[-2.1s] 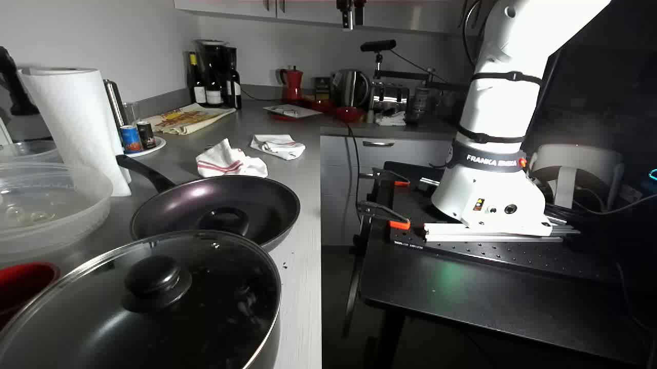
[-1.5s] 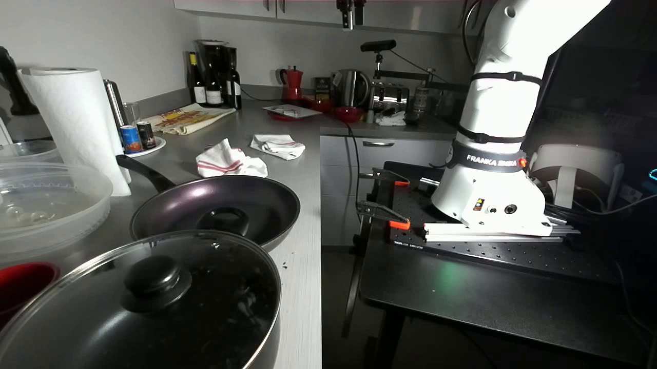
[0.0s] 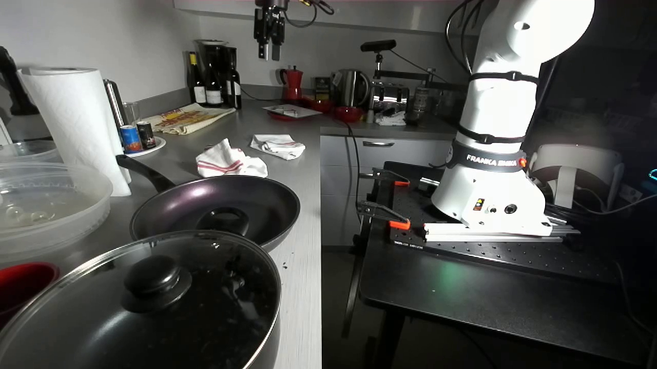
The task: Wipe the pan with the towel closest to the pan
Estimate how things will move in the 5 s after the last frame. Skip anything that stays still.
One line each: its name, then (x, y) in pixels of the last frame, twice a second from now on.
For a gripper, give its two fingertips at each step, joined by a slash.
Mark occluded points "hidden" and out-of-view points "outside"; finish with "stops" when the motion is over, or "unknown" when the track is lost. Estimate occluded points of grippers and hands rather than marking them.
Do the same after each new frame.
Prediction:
white towel with red stripes: (230, 163) (230, 163) (230, 163) (230, 163) (230, 163) (230, 163) (230, 163) (230, 163) (231, 163) (227, 155) (216, 135)
gripper: (275, 60)/(264, 62) (246, 86)/(232, 87) (238, 112)/(222, 115) (243, 128)/(226, 132) (255, 139)/(237, 144) (246, 139)/(228, 146) (242, 143)/(225, 151) (242, 149)/(226, 158) (241, 155)/(235, 160) (234, 152)/(231, 154) (223, 119)/(221, 120)

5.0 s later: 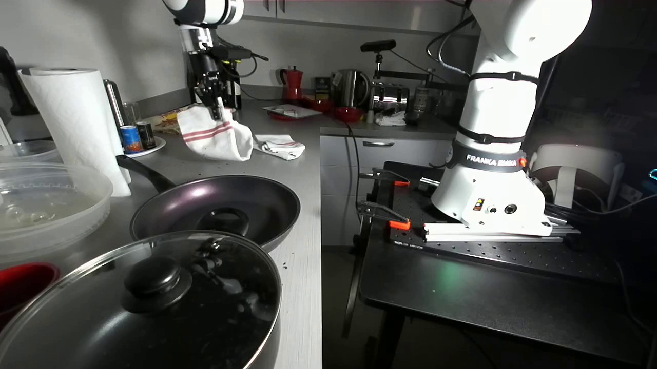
white towel with red stripes: (216, 135) (212, 107) (219, 120) (229, 140) (235, 160) (236, 180) (239, 195) (241, 200) (237, 203) (231, 208) (224, 213)
gripper: (223, 119)/(221, 120) (220, 89)/(219, 90) (223, 97)/(224, 97) (232, 123)/(234, 123) (234, 138)/(237, 140) (232, 163)/(235, 164) (239, 190)/(243, 191) (242, 200)/(246, 201) (235, 209)/(240, 210) (227, 225)/(233, 225) (222, 228)/(228, 228)

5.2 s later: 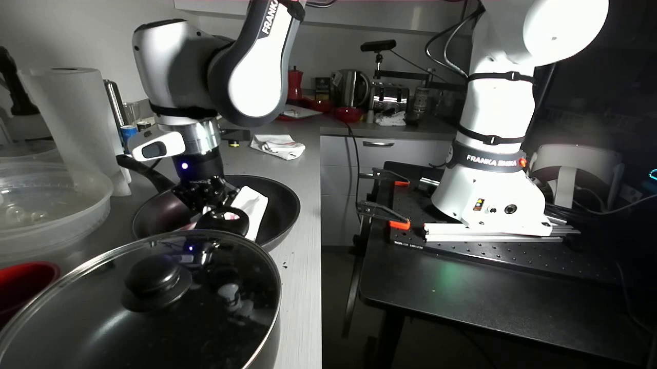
white towel with red stripes: (222, 215) (217, 211) (212, 207) (216, 206) (238, 213) (243, 216) (216, 213) (203, 208) (194, 180) (188, 131) (208, 112)
gripper: (211, 227)/(217, 227) (176, 213)/(181, 215) (181, 206)/(186, 208) (219, 197)/(224, 199) (245, 212)/(251, 212) (239, 222)/(245, 222) (206, 220)/(212, 220) (198, 207)/(204, 208) (190, 165)/(194, 167) (189, 110)/(192, 113) (212, 93)/(213, 95)

